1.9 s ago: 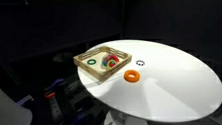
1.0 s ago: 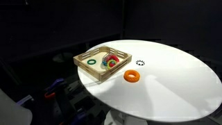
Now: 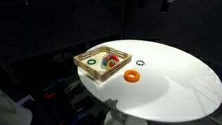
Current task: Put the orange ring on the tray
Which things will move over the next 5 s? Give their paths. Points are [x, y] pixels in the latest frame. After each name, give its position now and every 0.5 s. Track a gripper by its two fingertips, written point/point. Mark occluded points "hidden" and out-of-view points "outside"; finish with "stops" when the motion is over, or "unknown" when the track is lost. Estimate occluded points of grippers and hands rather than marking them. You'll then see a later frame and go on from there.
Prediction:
gripper: [162, 13]/[141, 10] [157, 33]/[140, 27] [155, 39]/[138, 33] [153, 42]/[137, 36] [151, 56]/[137, 49] [149, 69]/[136, 61] [146, 78]/[134, 69] [145, 81]/[134, 72] [144, 85]/[133, 75] [142, 86]/[133, 78] [138, 83]/[135, 80]

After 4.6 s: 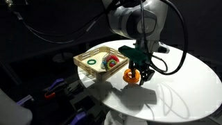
orange ring: [132, 75] [132, 73] [132, 72] stops
gripper: [141, 85]/[133, 78] [137, 82]/[135, 80] [137, 81]/[137, 81] [141, 71]/[140, 70] [143, 68]/[138, 64] [145, 72]/[134, 63] [141, 77]/[131, 68] [141, 75]/[131, 67] [142, 77]/[133, 69] [142, 78]/[133, 70] [140, 77]/[134, 73]

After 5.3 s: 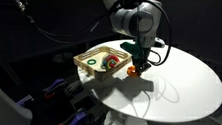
orange ring: [134, 71] [137, 69] [134, 61] [131, 53] [124, 52] [116, 52] [110, 53] [106, 65] [104, 65] stops
clear plastic ring: [108, 59] [108, 59] [108, 59] [108, 59] [108, 59] [108, 59] [107, 59] [103, 60] [100, 62] stops
gripper: [139, 76]/[136, 74] [141, 73]/[139, 71] [141, 64]/[140, 63] [134, 57]/[133, 56] [126, 53]/[125, 52] [118, 53]/[116, 52] [113, 55]/[111, 53] [116, 56]/[108, 51] [117, 57]/[108, 50] [123, 52]/[111, 46] [133, 42]/[118, 38]

